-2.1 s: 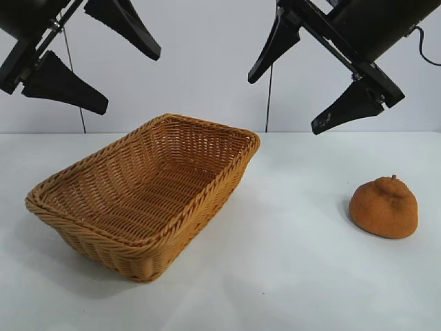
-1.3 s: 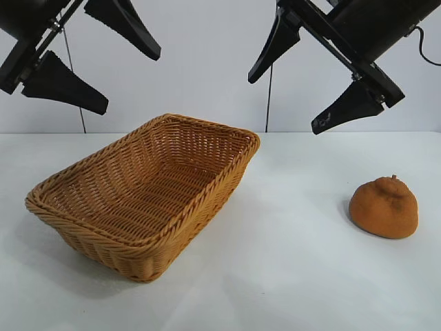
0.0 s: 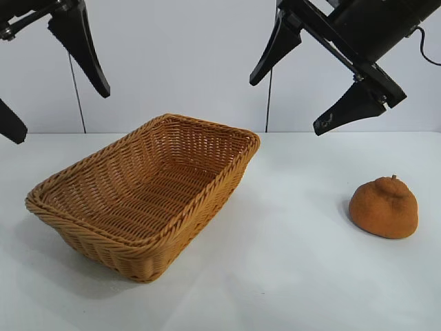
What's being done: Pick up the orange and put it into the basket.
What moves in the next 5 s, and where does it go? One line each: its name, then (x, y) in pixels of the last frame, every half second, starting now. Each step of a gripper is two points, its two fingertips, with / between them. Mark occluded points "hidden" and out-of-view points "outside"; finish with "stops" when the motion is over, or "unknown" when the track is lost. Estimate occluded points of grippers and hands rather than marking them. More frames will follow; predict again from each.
brown wicker basket: (143, 195) (143, 195) (143, 195) (143, 195) (145, 195) (160, 185) (173, 150) (195, 175) (194, 186) (195, 199) (195, 203)
robot's left gripper: (36, 148)/(92, 120) (30, 197)/(79, 161) (49, 230)/(95, 197) (72, 275)/(111, 243) (91, 259)/(97, 254) (73, 212)/(79, 207) (94, 185)/(99, 181) (102, 192)/(107, 190) (105, 186)/(110, 184) (106, 215)/(111, 213) (86, 207)/(127, 197)

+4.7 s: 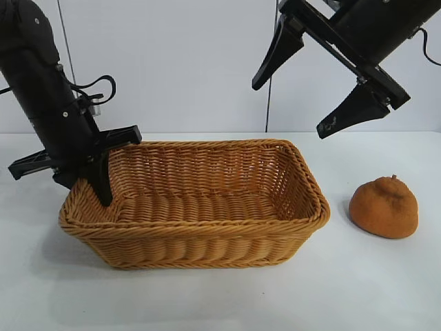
robot's left gripper: (99, 216)/(121, 210) (79, 176)/(120, 166) outside/(27, 123) outside/(3, 120) outside outside stops
robot's right gripper: (266, 107)/(306, 136) (266, 107)/(306, 136) (266, 107)/(307, 136) (266, 107)/(307, 136) (266, 107)/(307, 136) (266, 107)/(307, 136) (266, 107)/(307, 136) (270, 114)/(312, 142) (318, 110)/(366, 123) (416, 101)/outside (400, 111)/outside

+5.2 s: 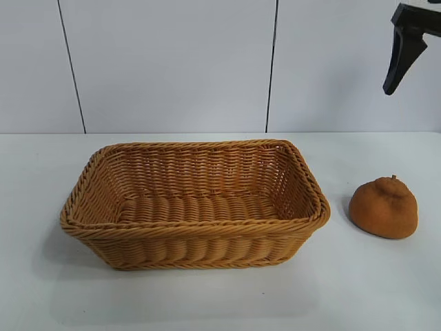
plush orange: (383, 208) (383, 208) (383, 207) (387, 196) (376, 130) (331, 101) (229, 120) (187, 160) (191, 186) (193, 201) (193, 201)
robot's right gripper: (387, 139)/(435, 152) (369, 208)/(414, 222) (386, 213)/(396, 216) (386, 186)/(389, 186) (379, 105)/(381, 106) (275, 110)/(277, 111) (191, 139)/(193, 139) (189, 187)/(191, 187) (175, 182)/(207, 185) (197, 121)/(232, 122) (261, 98)/(293, 96)

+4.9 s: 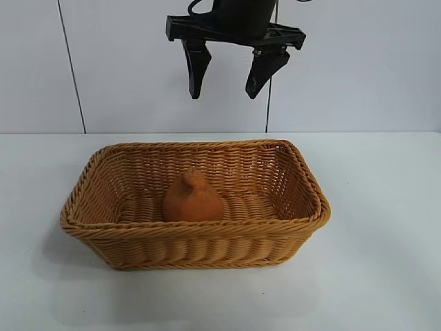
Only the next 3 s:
robot's right gripper: (237, 101)/(269, 99) (338, 90)/(372, 90) (365, 89)/(399, 90) (420, 132)/outside outside outside outside

